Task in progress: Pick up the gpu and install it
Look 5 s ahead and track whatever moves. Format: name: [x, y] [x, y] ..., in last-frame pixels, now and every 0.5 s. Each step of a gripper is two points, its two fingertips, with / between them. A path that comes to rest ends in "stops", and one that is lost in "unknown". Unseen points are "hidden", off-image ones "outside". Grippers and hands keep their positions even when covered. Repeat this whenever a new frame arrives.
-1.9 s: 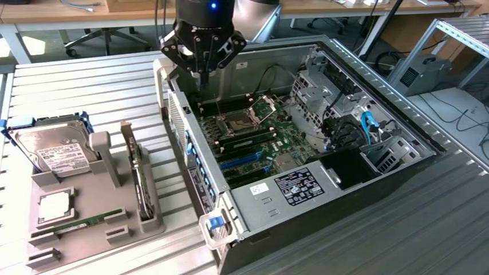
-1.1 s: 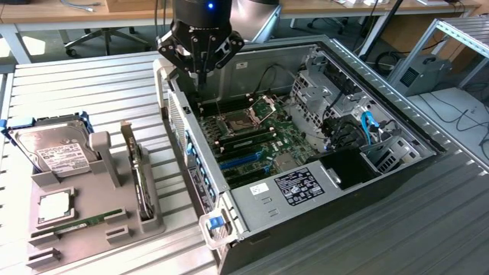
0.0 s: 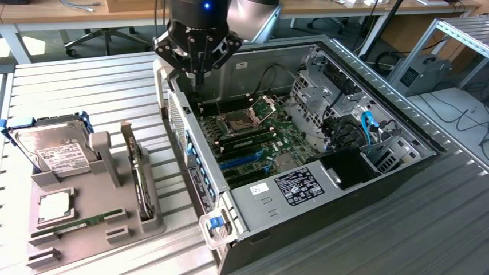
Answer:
gripper: [245, 84]/[245, 84] [244, 84]/[244, 84] [243, 84]/[243, 84] [242, 85]/[242, 85] [241, 85]/[241, 85] [240, 85]/[240, 85] [239, 85]/[238, 85] [238, 85]/[237, 85] stops

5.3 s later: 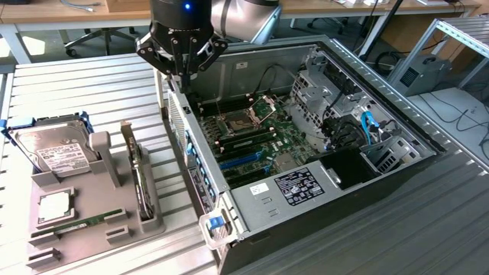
gripper: [233, 86]/[233, 86] [232, 86]/[232, 86] [231, 86]/[231, 86] [230, 86]/[230, 86] [228, 86]/[228, 86] [227, 86]/[227, 86] [226, 86]/[226, 86] [225, 86]/[224, 86] [223, 87]/[223, 87] stops

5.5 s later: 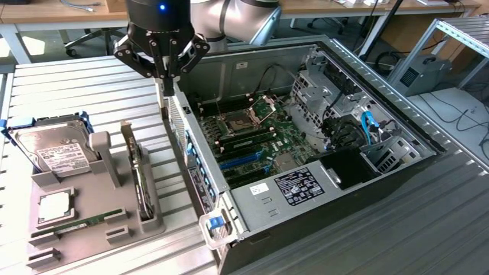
gripper: [219, 87]/[219, 87] [217, 87]/[217, 87] [216, 87]/[216, 87] [215, 88]/[214, 88] [213, 88]/[213, 88] [211, 88]/[211, 88] [209, 88]/[209, 88] [208, 88]/[207, 88] stops

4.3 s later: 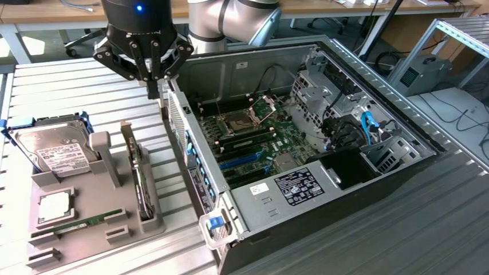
gripper: [206, 89]/[206, 89] [205, 89]/[205, 89] [203, 89]/[203, 89] [202, 89]/[202, 89] [201, 89]/[200, 89] [199, 89]/[199, 89] [198, 90]/[198, 90] [197, 90]/[196, 90] [195, 90]/[195, 90] stops

